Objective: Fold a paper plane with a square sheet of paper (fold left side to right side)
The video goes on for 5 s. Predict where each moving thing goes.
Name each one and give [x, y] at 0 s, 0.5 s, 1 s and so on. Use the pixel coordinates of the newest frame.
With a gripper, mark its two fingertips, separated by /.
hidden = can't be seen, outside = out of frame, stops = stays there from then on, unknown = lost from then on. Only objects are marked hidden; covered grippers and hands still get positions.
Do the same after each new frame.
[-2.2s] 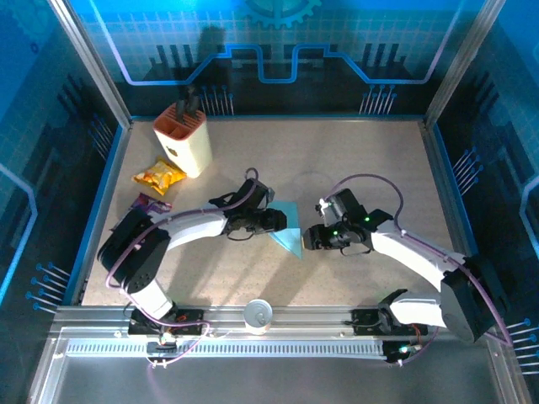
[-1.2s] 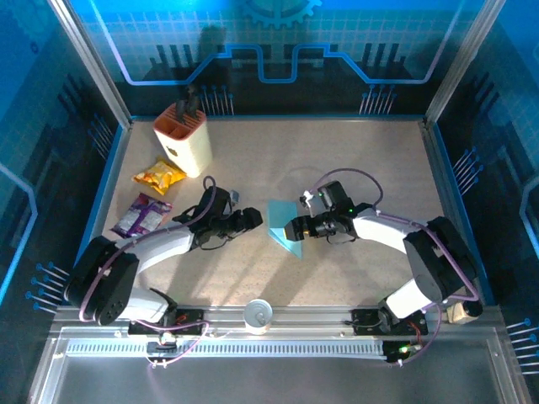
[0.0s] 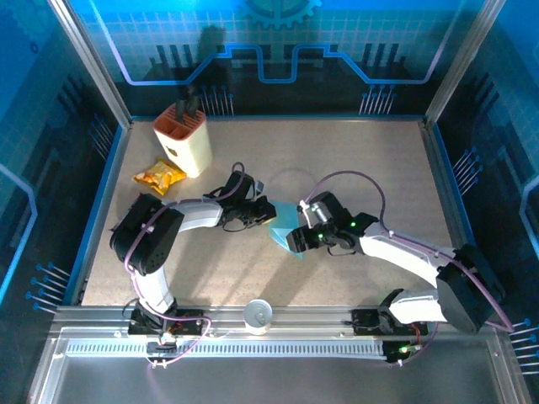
robot's left gripper: [275, 217]/[276, 216] [278, 214]/[279, 214] [278, 213]/[279, 213] [278, 213]/[280, 212] [256, 206]/[266, 200] [238, 209]/[249, 202] [248, 221]/[258, 214] [263, 225]/[273, 220] stops
robot's right gripper: [291, 241]/[308, 234] [285, 248]/[298, 240] [287, 247]/[298, 240] [290, 244]/[293, 242] [289, 244]/[289, 244] [282, 244]/[282, 244] [279, 243]/[279, 243] stops

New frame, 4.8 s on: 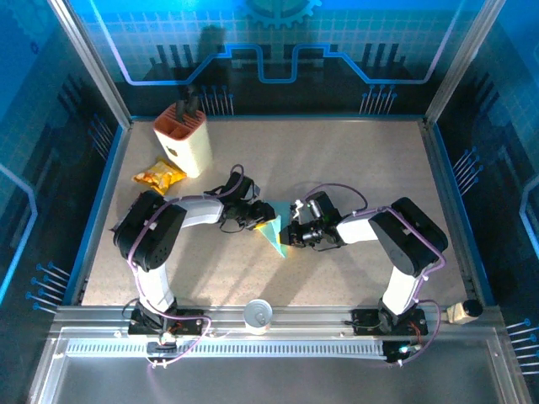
robot's right gripper: [278, 241]/[280, 242] [282, 232]/[288, 234] [279, 228]/[284, 230] [281, 228]/[282, 228] [286, 230]/[287, 230] [286, 227]/[287, 227] stops

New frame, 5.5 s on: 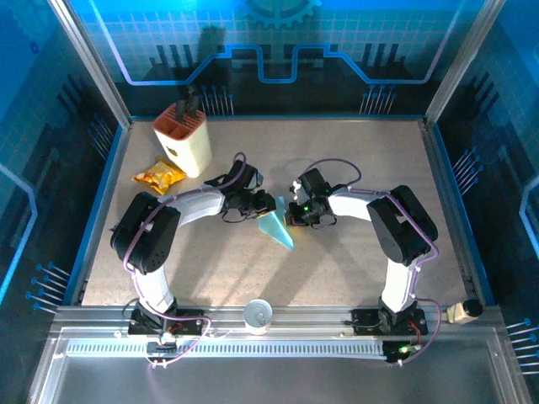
robot's right gripper: [287, 224]/[288, 224] [287, 224]/[288, 224] [287, 224]/[288, 224] [286, 224]/[289, 224] [292, 212]/[298, 212] [284, 235]/[284, 235] [286, 242]/[286, 242] [288, 243]/[289, 243] stops

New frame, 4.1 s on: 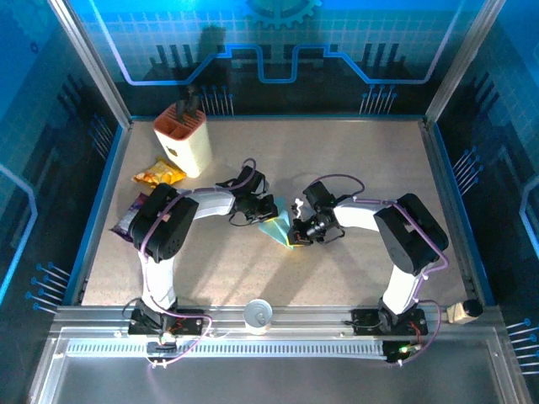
robot's right gripper: [289, 245]/[289, 245] [289, 245]/[290, 245] [290, 247]/[290, 247] [297, 254]/[298, 254] [290, 240]/[290, 240] [284, 236]/[285, 236] [287, 238]/[287, 238] stops

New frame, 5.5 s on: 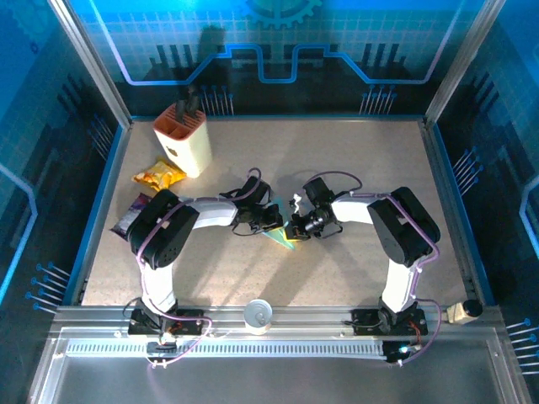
robot's left gripper: [280, 226]/[281, 226] [279, 225]/[280, 225] [269, 212]/[269, 212] [258, 198]/[259, 198] [249, 195]/[250, 195] [274, 211]/[275, 210] stops
robot's right gripper: [287, 241]/[288, 242] [287, 242]/[288, 242] [287, 242]/[288, 242] [287, 242]/[287, 242] [287, 242]/[287, 242] [287, 242]/[287, 242] [286, 240]/[286, 240] [281, 235]/[282, 235] [277, 228]/[277, 228] [277, 229]/[277, 229] [282, 235]/[283, 235]

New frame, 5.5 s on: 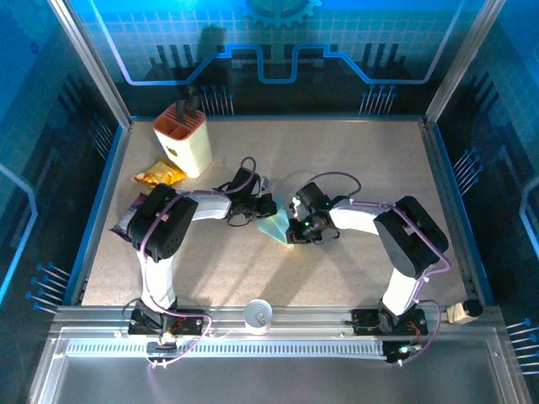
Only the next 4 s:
light blue folded paper: [273, 220] [273, 219] [272, 219] [270, 218] [270, 219] [272, 216] [289, 186] [280, 186] [270, 186]
robot's left gripper: [274, 212]/[275, 212] [274, 212]/[274, 212] [270, 211]/[274, 210] [249, 199]/[262, 194] [234, 220]/[248, 213] [236, 211]/[248, 204] [244, 192]/[253, 187] [265, 187]/[272, 183] [273, 186]/[278, 185]
robot's right gripper: [289, 243]/[289, 243] [294, 248]/[295, 248] [300, 248]/[307, 248] [282, 230]/[295, 229] [278, 225]/[287, 225] [285, 218]/[285, 218] [299, 194]/[300, 194] [292, 191]/[292, 191] [285, 194]/[285, 194]

